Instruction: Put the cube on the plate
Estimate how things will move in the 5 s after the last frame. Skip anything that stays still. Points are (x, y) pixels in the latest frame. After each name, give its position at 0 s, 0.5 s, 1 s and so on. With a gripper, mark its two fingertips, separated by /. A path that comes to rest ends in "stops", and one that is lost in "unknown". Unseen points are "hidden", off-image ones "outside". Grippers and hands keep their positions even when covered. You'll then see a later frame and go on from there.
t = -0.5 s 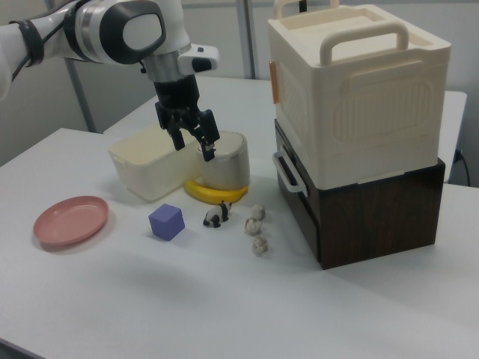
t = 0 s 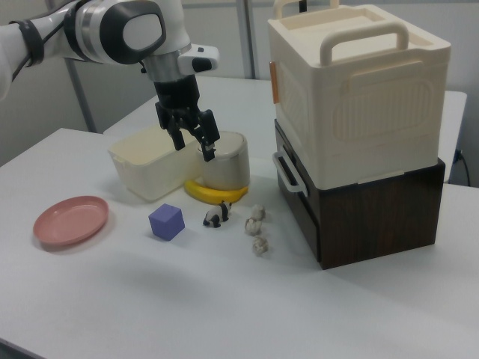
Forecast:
purple cube: (167, 222) (167, 222) (167, 222) (167, 222) (167, 222) (163, 222) (160, 223) (152, 222) (122, 221) (93, 219) (70, 217)
gripper: (210, 159)/(183, 149) (209, 159)/(181, 149) (207, 163)/(180, 153) (205, 165)/(178, 156) (203, 170)/(175, 161) (183, 197)/(154, 189) (182, 222)/(155, 215) (164, 224)/(149, 220) (114, 201)/(99, 197) (75, 208)/(61, 203) (83, 193)/(63, 186)

